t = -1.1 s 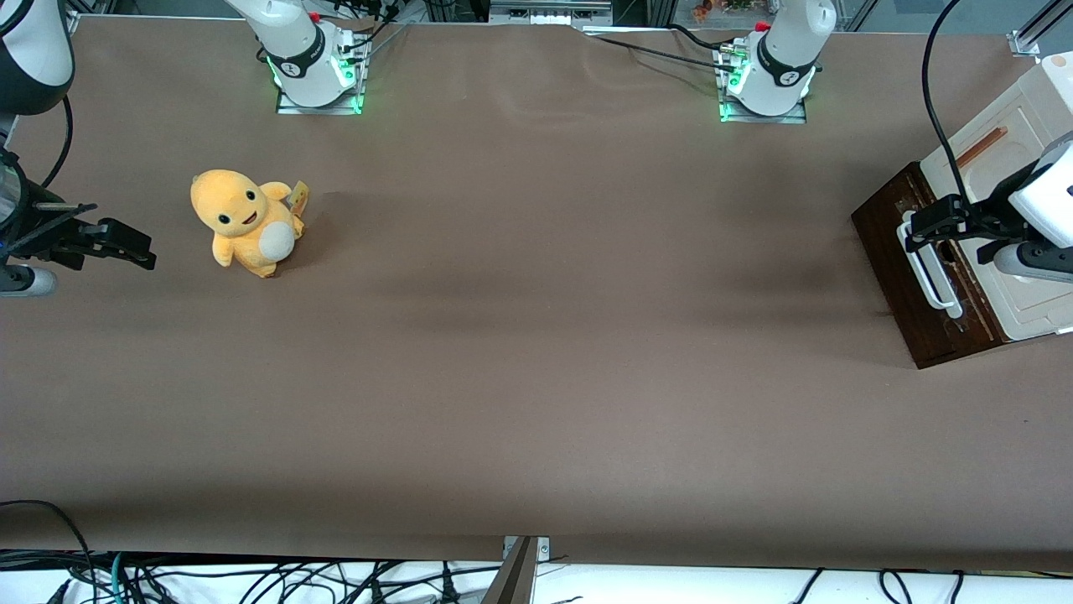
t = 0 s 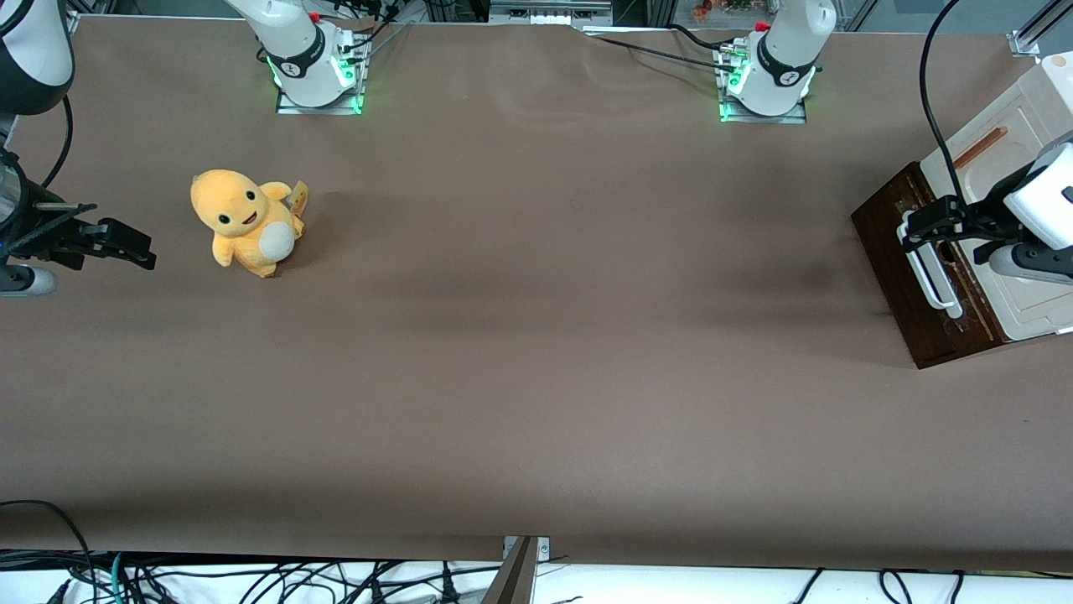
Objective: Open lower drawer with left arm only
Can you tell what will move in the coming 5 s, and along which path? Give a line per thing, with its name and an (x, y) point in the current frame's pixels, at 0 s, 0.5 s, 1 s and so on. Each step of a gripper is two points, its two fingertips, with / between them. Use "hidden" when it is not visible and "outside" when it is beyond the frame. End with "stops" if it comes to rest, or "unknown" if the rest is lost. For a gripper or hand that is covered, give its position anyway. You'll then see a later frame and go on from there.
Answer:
dark wooden drawer with white handle: (944, 268) (944, 268) (944, 268) (944, 268) (944, 268) (944, 268) (944, 268) (944, 268) (938, 268) (927, 268) (918, 269)
gripper: (907, 245)/(973, 255) (906, 246)/(972, 256) (903, 249)/(968, 258) (875, 278)/(936, 277) (858, 285)/(916, 270) (881, 275)/(927, 261) (904, 270)/(937, 261) (918, 266)/(928, 264) (916, 267)/(926, 264) (899, 272)/(909, 269) (881, 274)/(890, 271)

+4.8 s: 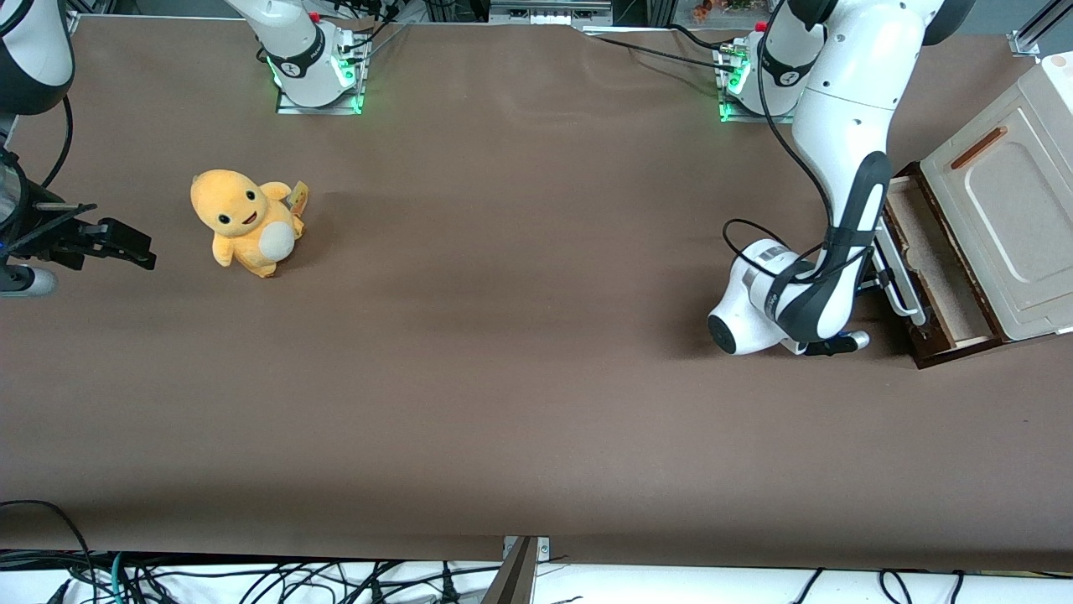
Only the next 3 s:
gripper: (883, 274)/(893, 271) (876, 275)/(885, 272) (845, 284)/(882, 274) (789, 307)/(839, 284) (844, 311)/(897, 286) (924, 267)/(987, 272) (917, 202)/(984, 210)

